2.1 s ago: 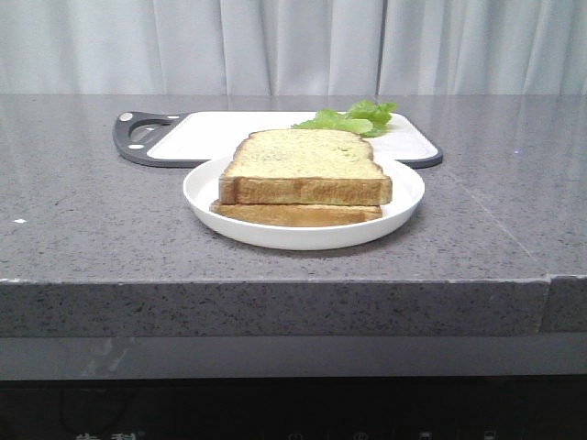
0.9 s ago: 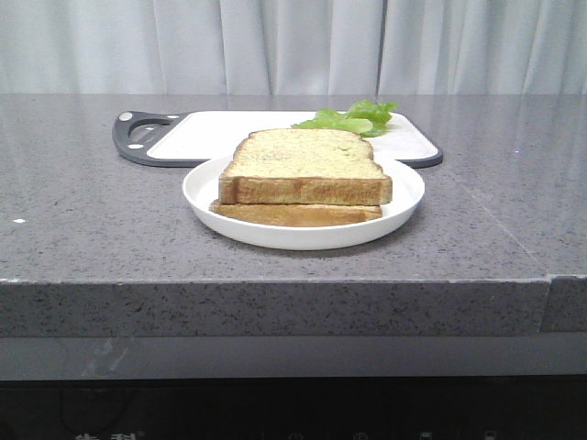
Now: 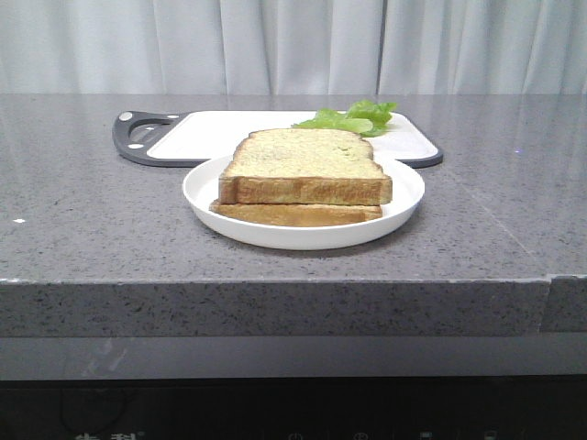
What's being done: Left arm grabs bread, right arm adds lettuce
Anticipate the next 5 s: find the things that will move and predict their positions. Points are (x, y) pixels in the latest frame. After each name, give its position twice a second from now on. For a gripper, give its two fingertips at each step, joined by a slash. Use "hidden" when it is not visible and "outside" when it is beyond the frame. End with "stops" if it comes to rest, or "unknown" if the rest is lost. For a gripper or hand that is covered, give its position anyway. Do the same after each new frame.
slice of bread: (305, 167) (305, 167) (305, 167) (305, 167) (304, 167) (301, 164) (266, 126) (136, 32) (79, 45) stops
robot's left gripper: outside outside outside (198, 97)/(236, 70) (235, 170)/(271, 148) (252, 167)/(261, 161) (237, 100)/(242, 97) outside outside stops
robot's right gripper: outside outside outside outside outside outside outside outside outside (483, 27)/(519, 44) (401, 69)/(428, 85)

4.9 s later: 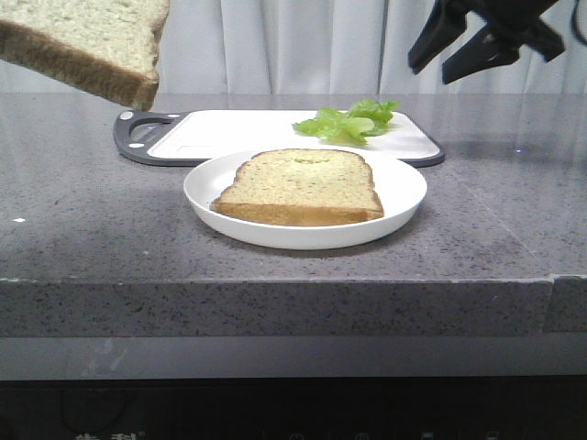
green lettuce leaf: (348, 123) (345, 122) (341, 122) (339, 64) (337, 7) (303, 54) (283, 111) (295, 153) (296, 162) stops
robot's right gripper: (414, 61)/(442, 77) (366, 93)/(392, 113) (360, 105)/(374, 117) (379, 54)/(381, 56) outside outside (307, 49)/(309, 53) (320, 93)/(323, 98) (338, 123)/(372, 147) (437, 51)/(480, 74) outside

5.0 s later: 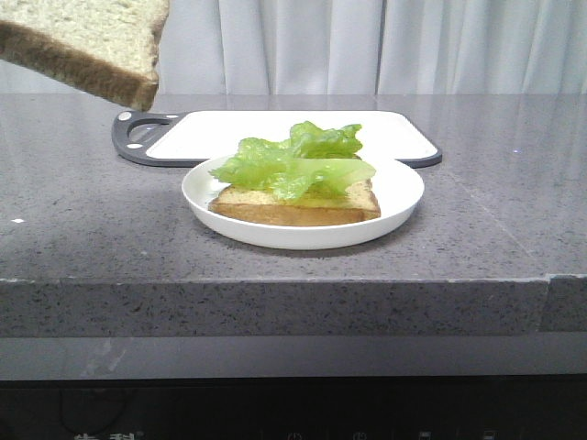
slice of bread: (75, 44) (138, 38) (241, 90) (287, 125) (291, 140) stops
green lettuce leaf: (296, 162) (296, 164) (296, 167) (298, 174) stops
robot's left gripper: outside outside (213, 49)/(215, 44) (237, 125)/(239, 121) (224, 136)/(248, 95) (45, 48)/(83, 28) outside outside stops

